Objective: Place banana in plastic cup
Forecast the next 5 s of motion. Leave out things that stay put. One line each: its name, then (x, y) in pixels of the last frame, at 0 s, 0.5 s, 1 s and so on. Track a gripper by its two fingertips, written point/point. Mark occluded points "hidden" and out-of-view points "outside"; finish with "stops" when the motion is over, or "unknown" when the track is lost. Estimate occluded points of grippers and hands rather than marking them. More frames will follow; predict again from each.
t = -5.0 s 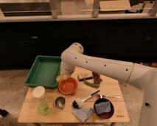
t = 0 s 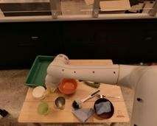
yellow banana: (50, 89) (49, 90) (49, 92) (48, 93) (47, 95) (46, 96) (45, 98) (45, 99) (44, 101) (43, 102) (41, 104)
robot's right gripper: (50, 91)/(49, 90) (50, 92)/(49, 91) (49, 93)/(47, 92) (49, 94)/(47, 93) (47, 95)/(45, 95) (47, 98)/(44, 96) (46, 99)/(44, 98) (45, 100)/(44, 99) (44, 101)/(42, 100) (45, 103)/(41, 100) (42, 104)/(41, 103)

